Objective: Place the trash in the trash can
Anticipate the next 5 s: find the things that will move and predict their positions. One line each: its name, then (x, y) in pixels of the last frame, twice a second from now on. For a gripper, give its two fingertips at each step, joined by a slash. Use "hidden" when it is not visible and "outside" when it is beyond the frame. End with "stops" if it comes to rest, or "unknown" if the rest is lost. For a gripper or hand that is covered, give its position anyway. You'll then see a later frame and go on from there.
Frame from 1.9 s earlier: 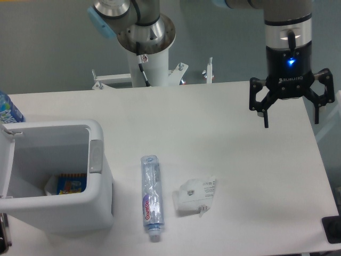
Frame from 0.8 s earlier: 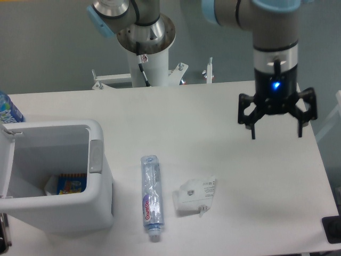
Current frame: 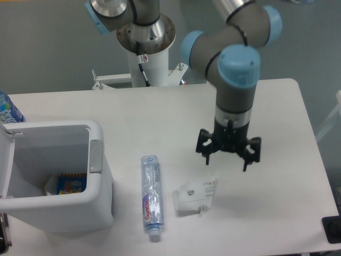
white plastic wrapper: (196, 196) (196, 196) (196, 196) (196, 197) (199, 201) (204, 202) (196, 196) (168, 184) (110, 166) (63, 154) (47, 158)
gripper: (244, 167)/(210, 162) (219, 188)/(189, 179) (210, 192)/(182, 182) (204, 195)/(185, 188) (194, 192)/(194, 192) (201, 193)/(201, 193) (203, 183)/(203, 183) (177, 162)/(177, 162) (114, 141)/(114, 141) (63, 127)/(63, 127) (44, 139)/(36, 135)

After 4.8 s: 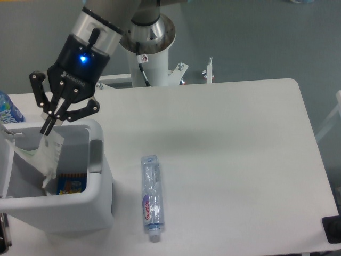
white plastic wrapper: (44, 155) (53, 164) (61, 173) (69, 182) stops
gripper: (44, 135)/(44, 135) (63, 144)/(22, 124) (101, 153)/(52, 134) (170, 168)/(122, 164) (215, 184)/(175, 190) (215, 194)/(179, 196) (217, 195)/(184, 198) (209, 199)/(177, 201) (200, 203)/(168, 204) (185, 204)/(154, 205) (176, 199)/(146, 199)

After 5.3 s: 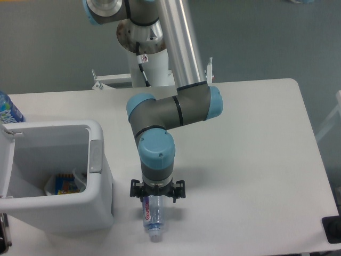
clear plastic water bottle: (152, 196) (152, 196) (152, 196) (152, 196) (153, 196) (155, 196) (155, 197) (156, 197) (160, 205) (167, 220) (162, 223)
gripper: (174, 200)/(144, 199) (170, 201)/(140, 200) (170, 200)/(141, 199) (169, 197)/(140, 196) (169, 197)/(142, 196) (166, 197)/(145, 196) (165, 197)/(146, 197) (165, 198)/(146, 197) (172, 203)/(152, 202) (177, 223)/(153, 224) (196, 231)/(163, 236)

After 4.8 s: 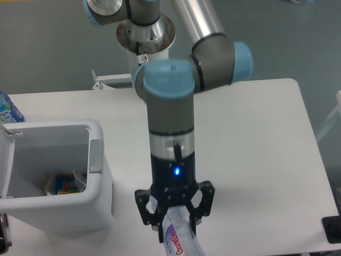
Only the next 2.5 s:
clear plastic water bottle: (176, 231) (133, 207) (84, 187) (39, 184) (51, 175) (51, 186)
gripper: (192, 239)/(162, 244) (175, 208)/(141, 211) (96, 190)/(60, 185) (51, 190)/(17, 182) (54, 185)/(4, 173) (113, 179)/(59, 173)

